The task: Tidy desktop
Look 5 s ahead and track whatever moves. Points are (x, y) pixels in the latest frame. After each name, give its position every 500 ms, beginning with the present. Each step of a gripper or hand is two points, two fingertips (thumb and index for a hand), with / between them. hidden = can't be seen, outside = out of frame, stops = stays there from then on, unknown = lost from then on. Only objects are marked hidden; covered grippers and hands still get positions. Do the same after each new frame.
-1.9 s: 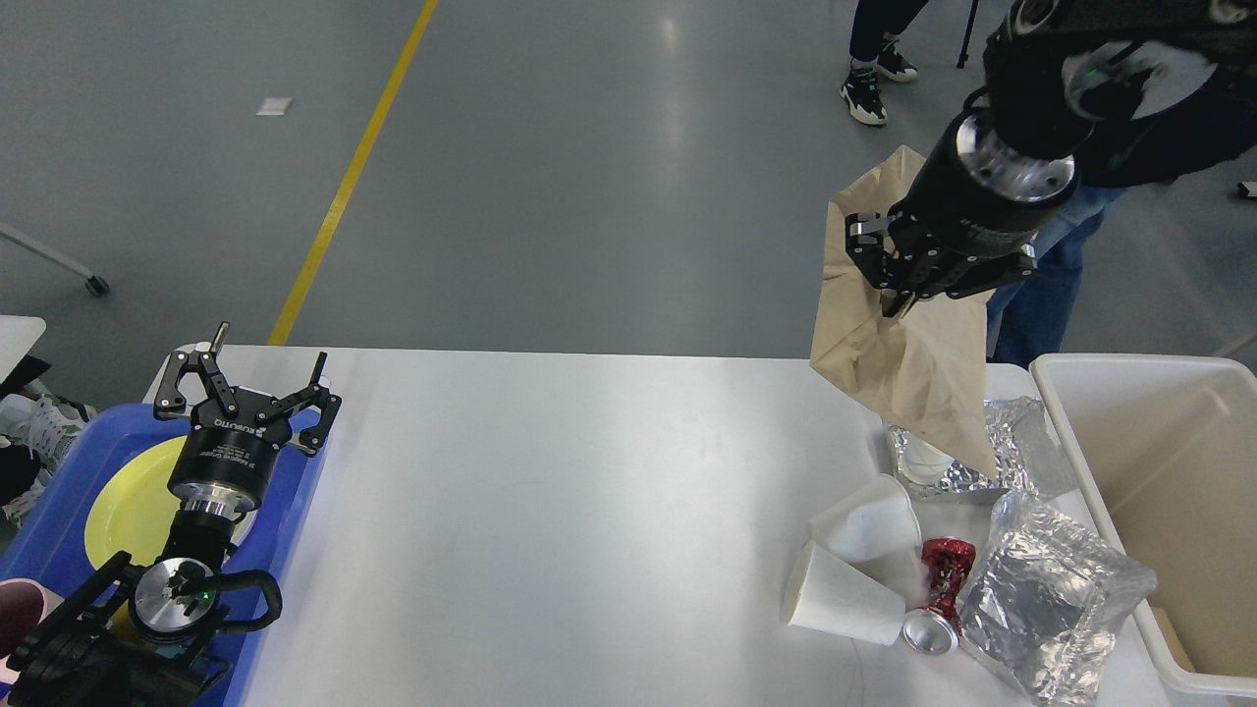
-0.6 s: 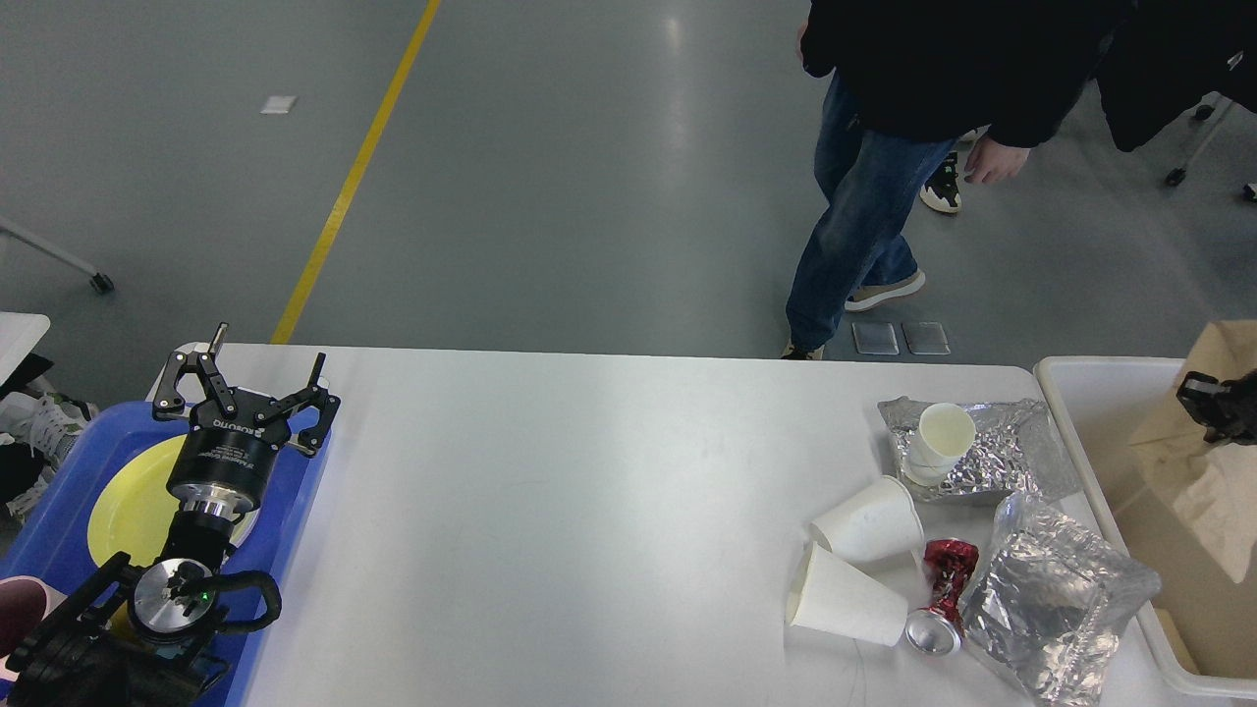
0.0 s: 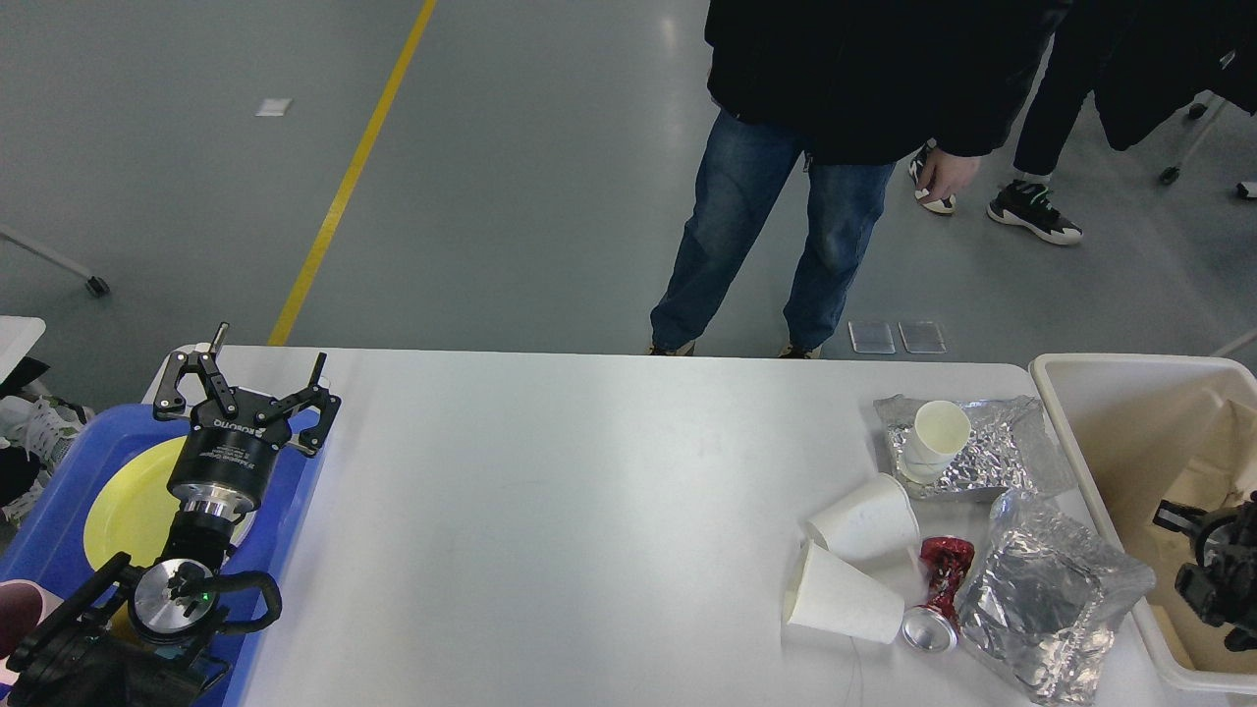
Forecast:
brown paper bag: (1202, 503) (1196, 538) (1189, 572) (1165, 584) stops
human hand on the right: (919, 183)/(923, 198) (877, 169)/(880, 184) (835, 155)/(837, 169) (810, 141)/(814, 155) (796, 153)/(808, 165) (790, 160)/(804, 172) (793, 166)/(806, 176) (797, 166)/(808, 176) stops
robot's right gripper: (1220, 522)/(1220, 522) (1193, 555)/(1207, 561) (1164, 525)/(1255, 566) (1082, 368)/(1170, 400) (937, 370)/(1041, 384) (888, 411)/(1004, 432) (928, 448)/(1029, 480) (1054, 558)/(1144, 596) (1082, 600)/(1164, 643) (1065, 615)/(1143, 662) (1079, 633)/(1097, 643)

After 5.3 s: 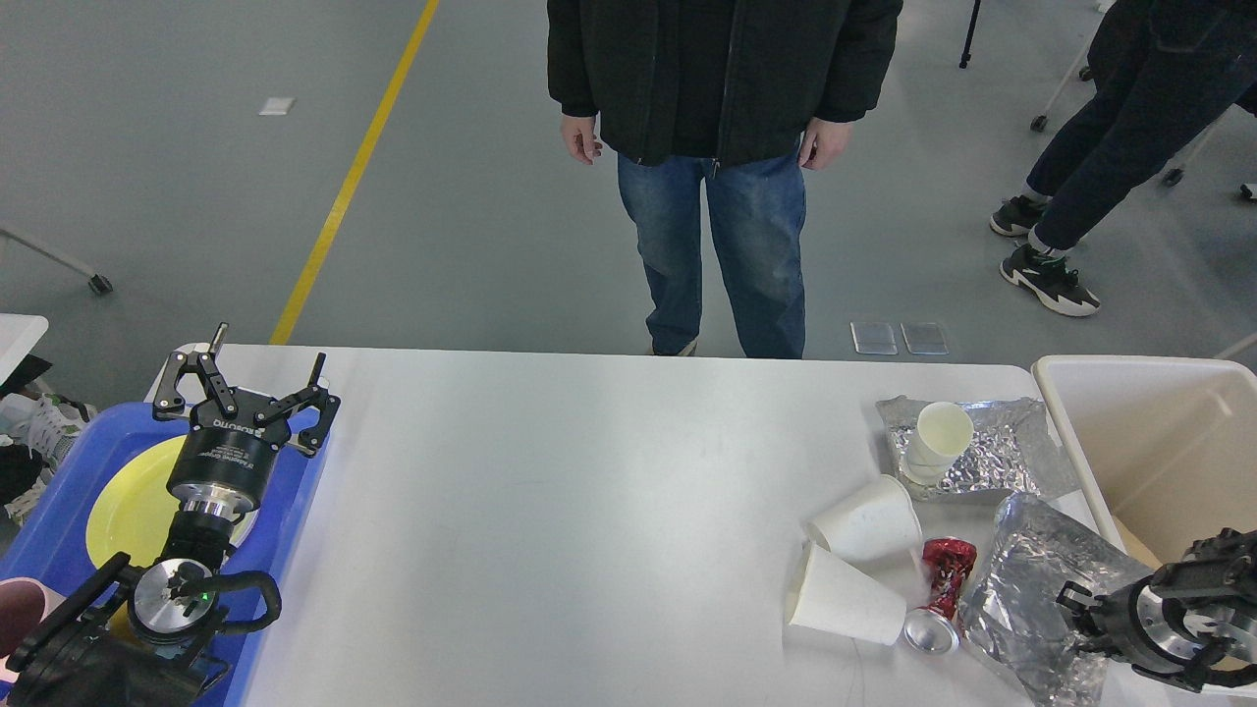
crumpled silver foil bag: (1053, 595) (1086, 588) (1131, 545) (1159, 471) (1187, 400) (1218, 498) (1208, 562) (1211, 560) (1201, 564) (1159, 592) (1165, 607)
human hand on the left: (597, 151)/(591, 165) (599, 151)/(593, 165) (597, 151)/(591, 165) (596, 151)/(589, 165) (595, 151)/(587, 165) (593, 155)/(587, 167) (597, 153)/(591, 167) (599, 116)/(601, 128) outside (585, 112)/(587, 126) (585, 120)/(587, 131)
robot's right gripper: (1089, 648)/(1089, 648) (1114, 654)/(1114, 654) (1187, 589)/(1187, 589) (1138, 471)/(1138, 471) outside outside outside outside (1235, 615)/outside (1242, 555)/outside (1224, 513)/outside

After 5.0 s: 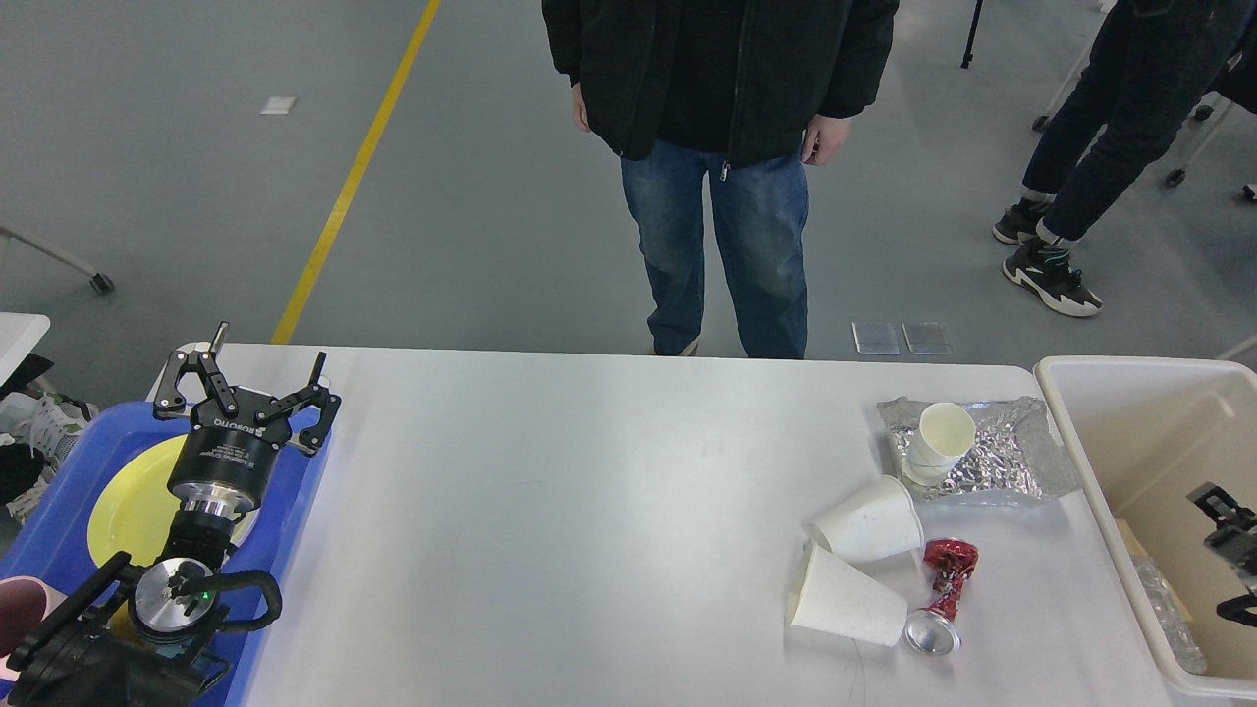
human hand on the left: (585, 120)/(587, 132) (579, 116)/(581, 128) outside (579, 117)/(581, 129) (579, 114)/(581, 126) (579, 114)/(581, 126) (579, 116)/(581, 128) (579, 119)/(581, 131) (584, 126)/(586, 138) (598, 139)/(598, 152) (634, 152)/(632, 166)
human hand on the right: (803, 155)/(811, 167) (797, 162)/(806, 173) (800, 171)/(810, 183) (796, 171)/(806, 182) (797, 169)/(807, 181) (797, 169)/(807, 181) (795, 167)/(805, 179) (796, 169)/(806, 181) (801, 164)/(811, 176) (813, 150)/(821, 162) (842, 146)/(848, 159)
robot's right gripper: (1224, 515)/outside (1175, 462)/outside (1021, 400)/(1141, 425) (953, 407)/(1071, 423) (993, 420)/(1064, 465) (979, 431)/(1007, 489) (1004, 455)/(1023, 513) (982, 462)/(997, 518) (967, 474)/(976, 506) (989, 485)/(997, 515) (983, 498)/(984, 503)

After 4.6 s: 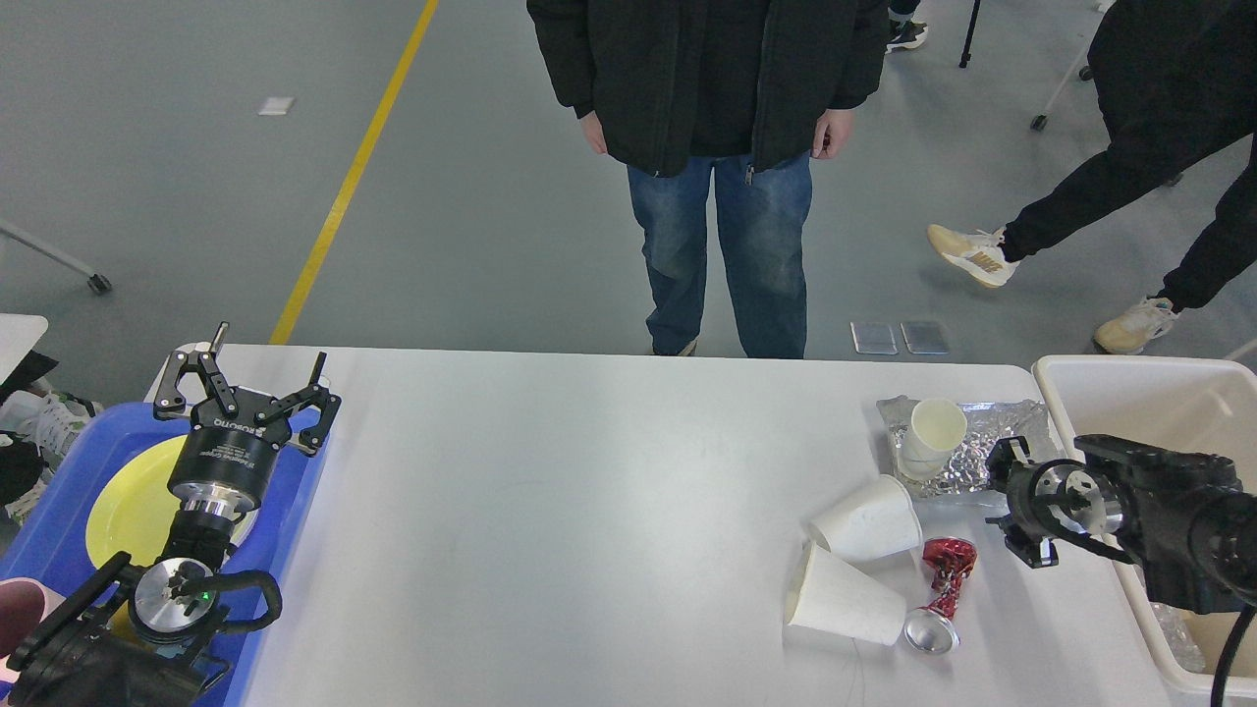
flat silver foil wrapper: (970, 448) (966, 448) (964, 433) (967, 419) (990, 393) (978, 414) (1056, 398) (1146, 377) (1186, 424) (1214, 495) (1217, 573)
small cream paper cup: (931, 438) (931, 442) (949, 461) (973, 449) (1005, 415) (933, 420) (1018, 406) (1129, 390) (1156, 436) (1180, 505) (1191, 574)
human hand on the left: (601, 141)/(601, 155) (642, 155)/(640, 169) outside outside outside outside outside outside outside outside outside
human hand on the right: (815, 147)/(823, 159) (848, 145)/(854, 159) (917, 198)/(921, 211) (976, 257)/(986, 271) outside outside outside outside outside outside outside
robot's right gripper: (988, 486)/(996, 516) (981, 500)/(982, 501) (983, 500)/(983, 500) (1008, 474)/(1008, 474) (1063, 429)/(1063, 429) (1047, 446)/(1047, 446) (1104, 436)/(1104, 436) (1225, 422)/(1225, 422) (1247, 446)/(1247, 446) outside outside

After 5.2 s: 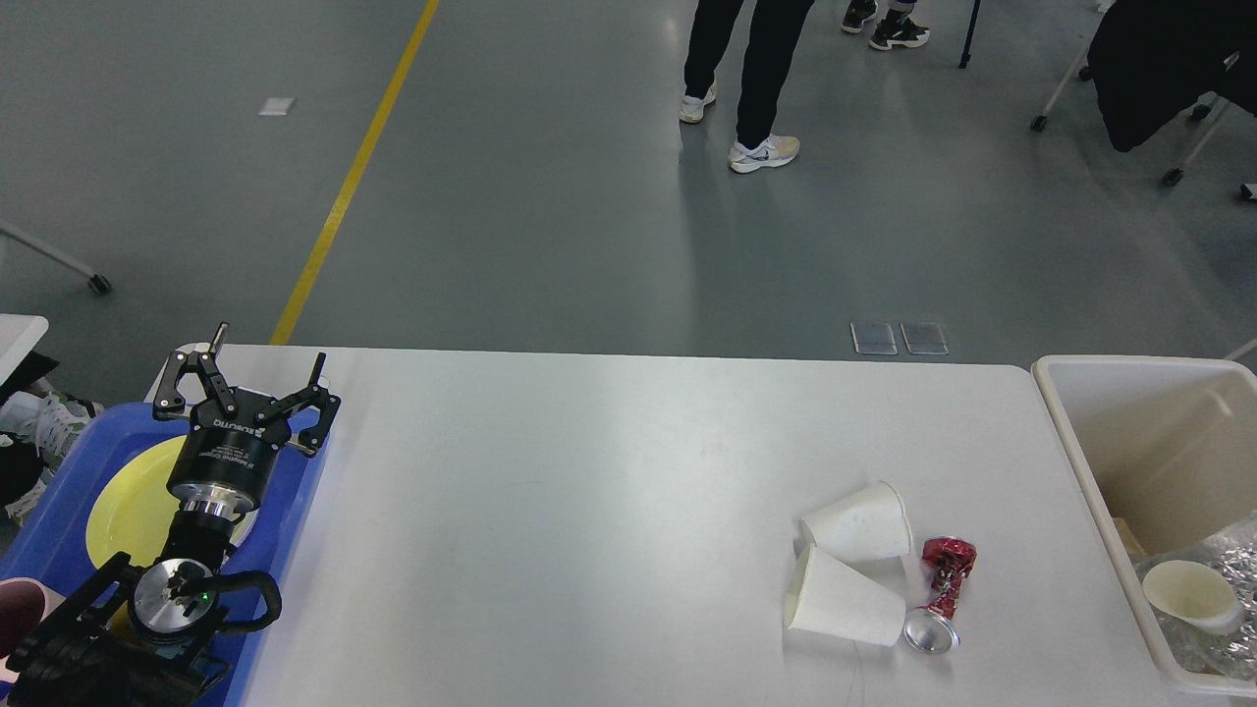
flat silver foil wrapper: (1218, 599) (1199, 624) (1190, 636) stops
small cream paper cup: (1194, 597) (1190, 626) (1192, 646) stops
crushed red can: (941, 593) (941, 593) (941, 593) (941, 593) (941, 593) (941, 593) (941, 593) (941, 593) (941, 593) (971, 580) (1007, 565)
robot's right gripper: outside outside (1212, 430)/outside (1039, 316)/(1133, 344) (914, 369)/(1024, 391) (901, 405)/(1007, 438) (889, 504)/(982, 533) (908, 578)/(991, 609) (917, 580)/(971, 602) (938, 597)/(938, 597) (992, 573)/(992, 573)

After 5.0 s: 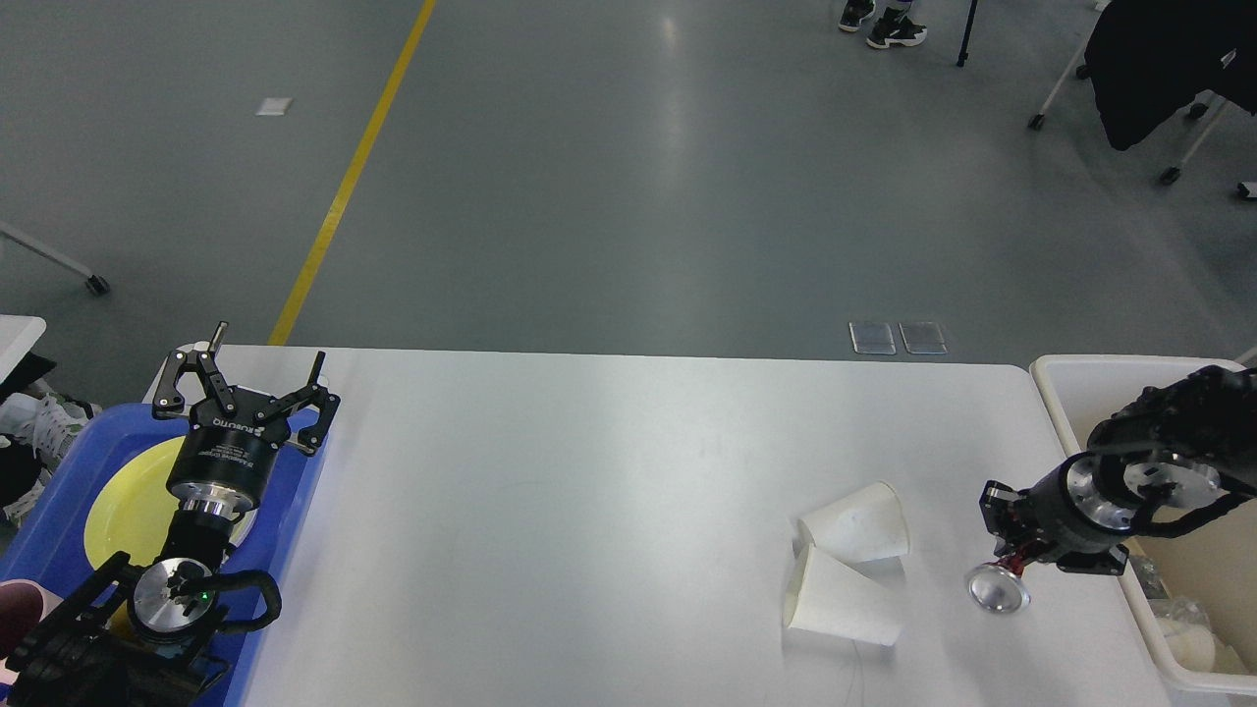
crushed red can: (1009, 564) (1009, 445) (1028, 409) (1121, 435) (1181, 469) (1210, 531) (1218, 574) (1192, 599) (1182, 600) stops
robot's right gripper: (1000, 565)/(1000, 565) (1011, 438)/(1011, 438) (1013, 404)/(1013, 404) (1146, 391)/(1146, 391) (1191, 461)/(1191, 461) (1234, 518)/(1234, 518) (1229, 550)/outside (1208, 537)/outside (1135, 464)/(1213, 513) (1004, 360)/(1092, 389) (883, 373)/(992, 385)

